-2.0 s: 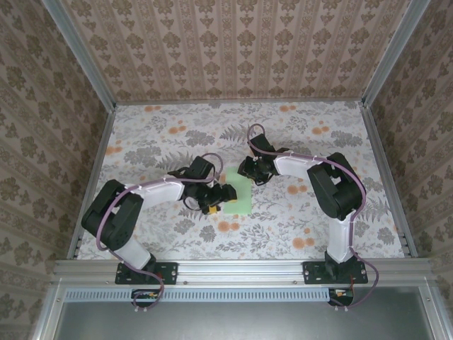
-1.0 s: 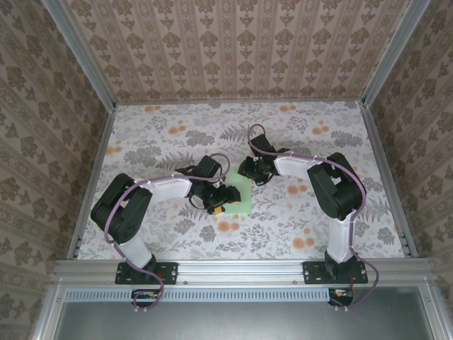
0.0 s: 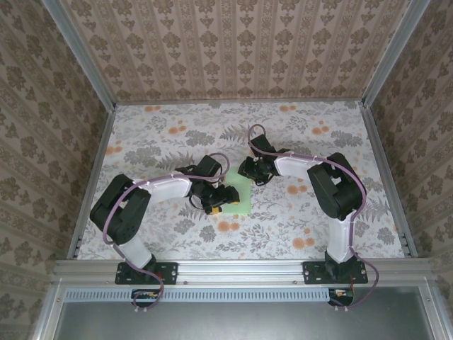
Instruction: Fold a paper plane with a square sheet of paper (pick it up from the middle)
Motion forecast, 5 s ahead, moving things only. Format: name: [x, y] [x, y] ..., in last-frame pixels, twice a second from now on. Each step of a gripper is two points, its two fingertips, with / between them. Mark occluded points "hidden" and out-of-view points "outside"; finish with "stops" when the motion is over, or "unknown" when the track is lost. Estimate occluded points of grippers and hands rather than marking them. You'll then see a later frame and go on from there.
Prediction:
robot's left gripper: [224, 210]/[239, 202] [227, 209]/[240, 203] [227, 198]/[238, 192] [229, 196]/[232, 194] [223, 193]/[223, 193] [224, 192]/[226, 191] [227, 200]/[229, 198] [232, 193]/[235, 191] stops
robot's right gripper: [241, 174]/[248, 177] [241, 174]/[248, 177] [241, 174]/[248, 178] [237, 174]/[244, 177] [238, 178]/[244, 181] [236, 193]/[240, 194] [236, 192]/[240, 194] [235, 192]/[240, 193] [242, 189]/[249, 191] [240, 188]/[247, 191] [237, 186]/[243, 189]

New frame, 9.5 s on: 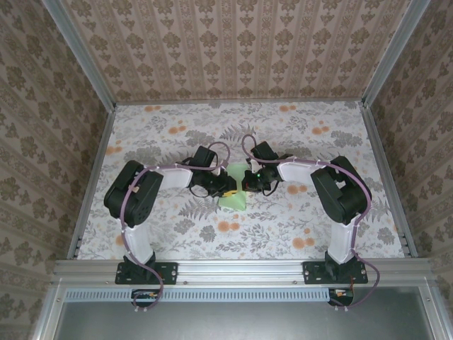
robot's left gripper: [237, 192]/[239, 190] [237, 194]/[239, 192] [237, 195]/[239, 193] [236, 195]/[238, 194] [236, 195]/[237, 194] [236, 195]/[237, 195] [236, 192]/[237, 192] [236, 191]/[237, 190] [225, 184]/[226, 184] [222, 180]/[224, 180] [231, 190]/[232, 189]

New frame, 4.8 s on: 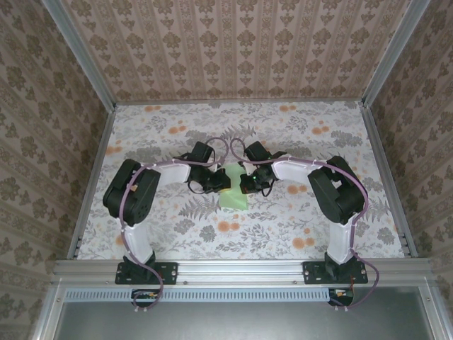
robot's right gripper: [244, 192]/[244, 191] [245, 193]/[245, 193] [236, 199]/[236, 199] [230, 199]/[230, 199] [233, 200]/[233, 200] [239, 203]/[239, 203] [249, 210]/[250, 210] [233, 197]/[234, 197] [236, 202]/[236, 202] [246, 210]/[246, 210] [245, 203]/[245, 204]

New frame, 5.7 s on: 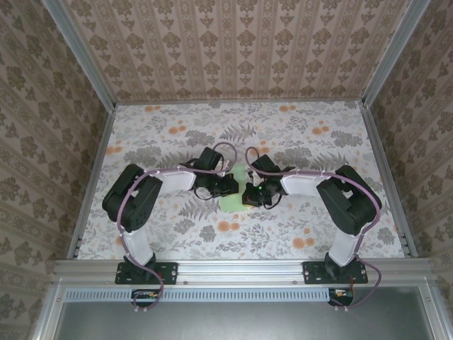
light green paper sheet: [234, 188] [234, 188] [234, 188] [234, 188] [234, 188] [234, 187] [235, 186] [232, 185] [226, 182] [219, 178] [212, 173]
robot's left gripper: [240, 191]/[241, 191] [237, 193]/[238, 193] [220, 182]/[222, 181] [207, 178]/[218, 171] [209, 185]/[224, 175] [219, 185]/[229, 177] [227, 187]/[235, 181] [233, 188]/[238, 183] [233, 184]/[234, 184] [213, 164]/[213, 164] [197, 158]/[197, 158]
robot's right gripper: [243, 204]/[243, 205] [243, 205]/[243, 205] [243, 205]/[244, 205] [240, 185]/[249, 186] [239, 186]/[245, 187] [242, 184]/[243, 185] [245, 184]/[245, 184] [244, 183]/[246, 183] [248, 171]/[259, 174] [261, 157]/[280, 162] [274, 163]/[296, 169]

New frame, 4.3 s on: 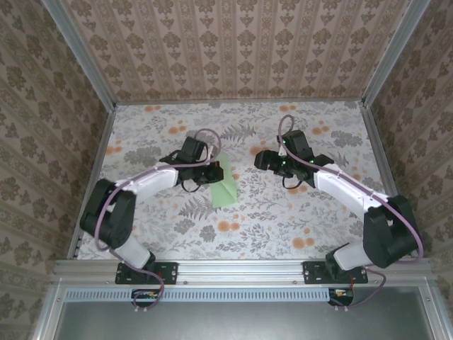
light green paper sheet: [222, 181] [215, 175] [208, 170] [203, 166] [210, 170] [215, 173] [215, 172] [214, 171] [214, 170] [220, 171] [224, 173]
robot's left gripper: [224, 176]/[224, 176] [196, 155]/[196, 155] [205, 169]/[205, 169] [218, 176]/[222, 179] [227, 176]/[237, 179] [231, 178]/[236, 178] [229, 179]/[230, 179] [208, 171]/[219, 169] [189, 177]/[206, 169] [210, 174]/[223, 169] [220, 168]/[231, 165]
robot's right gripper: [256, 162]/[272, 166] [268, 160]/[288, 166] [286, 167]/[308, 175] [290, 171]/[313, 179] [292, 170]/[314, 179] [268, 171]/[281, 177] [236, 172]/[238, 173] [235, 176]/[237, 178] [235, 177]/[237, 178] [235, 177]/[237, 178] [243, 173]/[245, 174]

